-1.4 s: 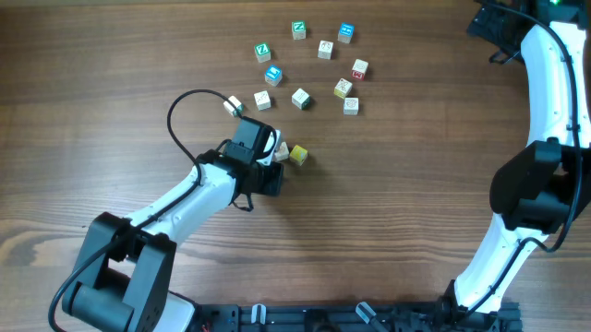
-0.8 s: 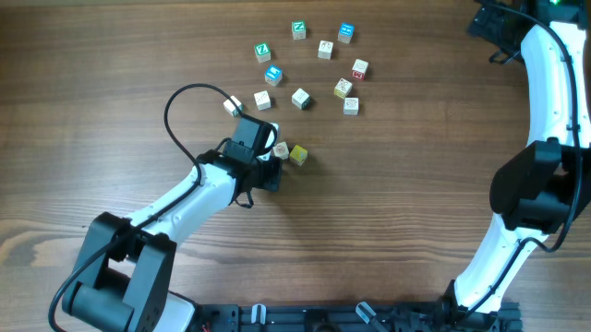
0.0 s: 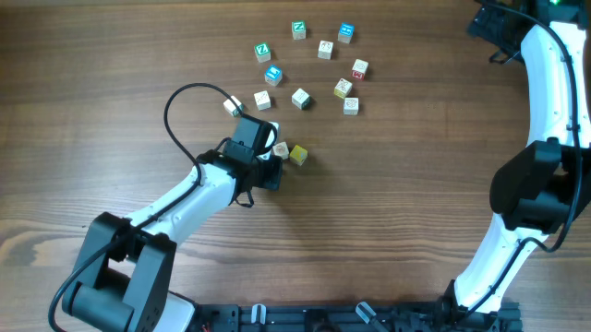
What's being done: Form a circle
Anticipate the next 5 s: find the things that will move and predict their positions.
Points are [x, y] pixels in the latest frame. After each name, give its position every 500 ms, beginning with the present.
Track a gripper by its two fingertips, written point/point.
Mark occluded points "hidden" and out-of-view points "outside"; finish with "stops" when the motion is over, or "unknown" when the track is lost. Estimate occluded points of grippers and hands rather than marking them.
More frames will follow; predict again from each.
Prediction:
robot's left gripper: [264, 167]/[277, 170] [263, 170]/[277, 172] [262, 171]/[277, 174] [261, 168]/[273, 170] [261, 167]/[274, 169] [261, 166]/[275, 169] [262, 166]/[274, 168] [258, 165]/[280, 170] [231, 123]/[265, 122] [162, 129]/[201, 109] [190, 123]/[190, 123]

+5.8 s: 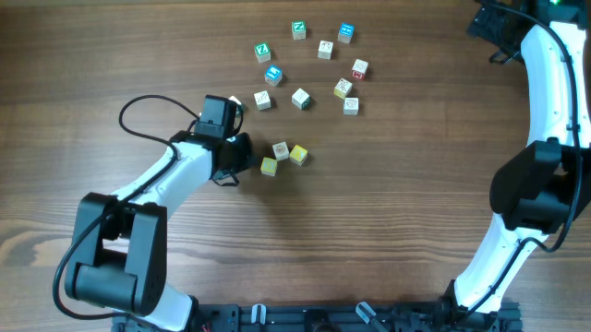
robot's left gripper: [246, 160]/[246, 159] [252, 164]/[252, 164] [255, 165]/[255, 165] [256, 167]/[256, 166] [257, 168]/[257, 168] [257, 168]/[257, 168] [259, 167]/[259, 167] [255, 173]/[257, 172] [242, 162]/[266, 164] [262, 165]/[286, 174] [264, 164]/[286, 172]

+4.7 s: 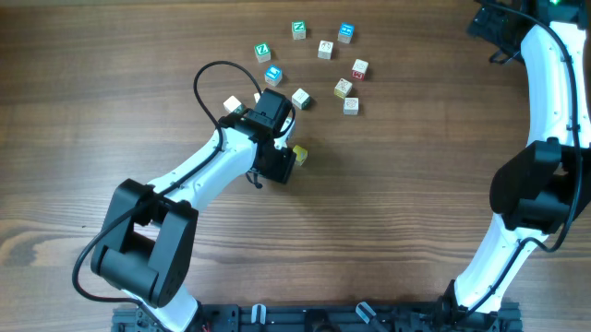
robot's left gripper: [263, 164]/[287, 173] [263, 164]/[284, 170] [264, 163]/[284, 168] [265, 163]/[283, 167] [265, 166]/[278, 169] [266, 167]/[277, 169] [259, 167]/[273, 170] [263, 166]/[278, 169] [257, 162]/[286, 166] [181, 124]/[219, 109] [167, 126]/[201, 108]

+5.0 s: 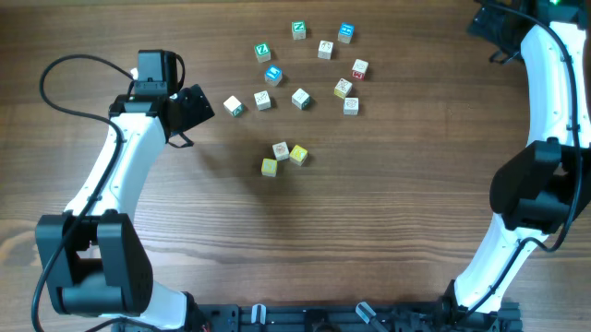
robot's left gripper: [167, 126]/[201, 108] [184, 117]/[184, 117] [182, 118]/[186, 116] [180, 119]/[188, 115] stops
robot's right gripper: [482, 24]/[525, 46] [448, 5]/[472, 30] [349, 78]/[374, 75] [297, 129]/[326, 112] [294, 163]/[312, 141] [295, 169]/[310, 148] [299, 165]/[309, 151] [299, 164]/[309, 152] [301, 164]/[310, 155] stops

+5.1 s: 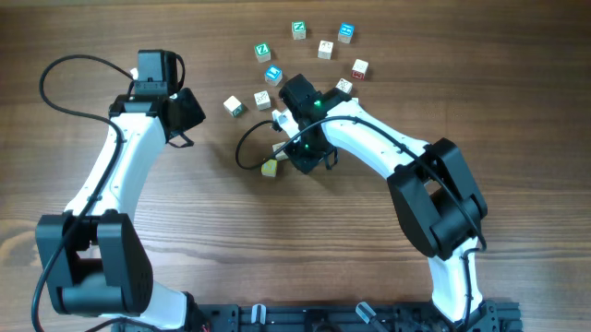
white letter block: [351, 106] [351, 106] [351, 106] hidden hidden [351, 106] [351, 106] [351, 106] [351, 106] [354, 113] [338, 158]
robot's left gripper: [177, 120]/[191, 114] [177, 120]/[191, 114] [177, 120]/[191, 114] [179, 120]/[189, 114] [202, 129]/[202, 129] [245, 166]/[245, 166] [253, 167]/[253, 167] [236, 156]/[236, 156] [232, 155]/[236, 154] stops
robot's right gripper: [298, 166]/[308, 158] [297, 166]/[309, 159] [296, 165]/[308, 157] [288, 148]/[308, 136] [342, 100]/[369, 96] [386, 83]/[413, 84] [384, 80]/[411, 81] [343, 88]/[370, 83] [339, 105]/[364, 100] [348, 106]/[358, 104] [340, 153]/[351, 150]

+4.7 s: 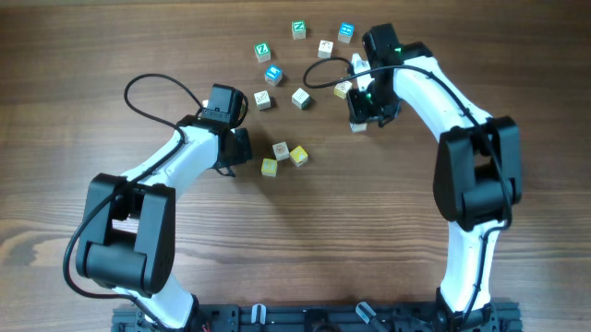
white letter block: [358, 124] [325, 180] hidden hidden hidden hidden hidden hidden hidden hidden [298, 180]
robot's left gripper: [231, 155]/[238, 154] [218, 160]/[225, 158] [187, 166]/[193, 161] stops
robot's right gripper: [354, 121]/[364, 119] [319, 183]/[329, 179] [311, 180]/[322, 173] [306, 187]/[315, 179] [298, 184]/[306, 176] [296, 188]/[310, 174] [300, 189]/[309, 179] [299, 188]/[309, 174] [298, 190]/[306, 179] [292, 200]/[315, 168] [293, 177]/[317, 153]

